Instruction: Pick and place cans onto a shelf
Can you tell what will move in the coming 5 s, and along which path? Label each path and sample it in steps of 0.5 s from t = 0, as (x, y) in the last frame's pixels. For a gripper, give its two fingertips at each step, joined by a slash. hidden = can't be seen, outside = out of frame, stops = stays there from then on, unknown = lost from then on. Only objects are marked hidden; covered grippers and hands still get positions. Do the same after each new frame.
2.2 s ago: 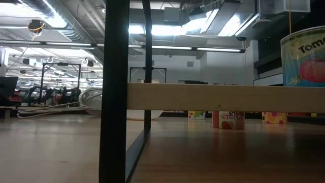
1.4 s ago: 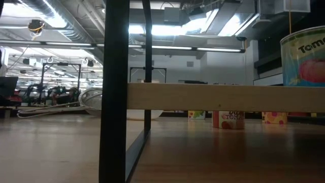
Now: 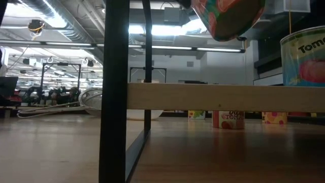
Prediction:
mandarin oranges can: (224, 5) (224, 5) (224, 5) (224, 5) (224, 5) (225, 5) (226, 6) (229, 7) (233, 9) (243, 8) (249, 2)

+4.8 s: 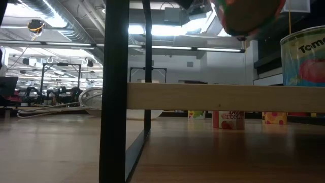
mandarin oranges can: (247, 4) hidden hidden (277, 5) (296, 31) (306, 57) (306, 60) stops

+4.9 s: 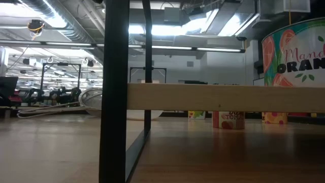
diced tomatoes can: (229, 107) (229, 107) (229, 107) (229, 107) (229, 107) (229, 107) (229, 107) (230, 107) (219, 96) (225, 51) (231, 37)
robot's left gripper: outside outside (142, 36)/(140, 34) (131, 58)/(129, 56) (131, 58)/(128, 56) stops
robot's right gripper: outside outside (205, 30)/(201, 35) (213, 64)/(210, 67) (215, 76)/(213, 78) (229, 99)/(227, 101) (227, 101)/(225, 102) (224, 104)/(224, 104) (215, 91)/(215, 91) (208, 42)/(207, 43) (226, 33)/(225, 34)

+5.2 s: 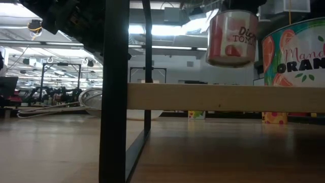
diced tomatoes can: (233, 39) (244, 60) (255, 81) stops
robot's right gripper: (225, 35)/(224, 36) (241, 67)/(241, 68) (244, 66)/(244, 68) (244, 66)/(243, 68) (245, 64)/(243, 69) (246, 43)/(243, 50) (261, 51)/(259, 53) (265, 85)/(268, 86) (256, 96)/(261, 97) (260, 110)/(265, 110) (263, 115)/(268, 115)

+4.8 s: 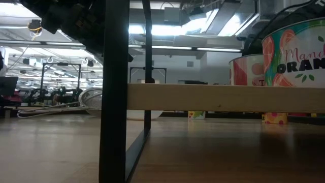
yellow pineapple rings can: (275, 115) (271, 115) hidden (206, 72) hidden (190, 111) (190, 112) (190, 114) (190, 116) stops
robot's left gripper: (131, 59)/(129, 57) (132, 58)/(130, 56) (143, 36)/(142, 33) (144, 34)/(142, 31) stops
robot's right gripper: (262, 113)/(266, 113) (262, 114)/(264, 114) (229, 95)/(229, 95) (209, 61)/(209, 62) (193, 73)/(192, 73) (195, 102)/(194, 102) (196, 103)/(193, 104) (196, 97)/(192, 98) (179, 68)/(177, 70) (177, 60)/(176, 69) (187, 84)/(189, 89)

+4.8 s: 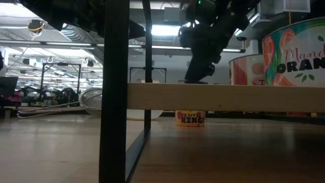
yellow pineapple rings can: (190, 117) (190, 117) (191, 117) (193, 112) (189, 65) (196, 31) (203, 22) (203, 52) (205, 68) (205, 70) (205, 71)
robot's right gripper: (185, 76)/(186, 83) (190, 103)/(192, 106) (191, 112)/(193, 115) (191, 111)/(191, 111) (185, 67)/(185, 68) (192, 34)/(192, 35) (200, 26)/(200, 27) (193, 52)/(193, 53) (195, 72)/(195, 73) (196, 72)/(196, 75) (197, 72)/(197, 77)

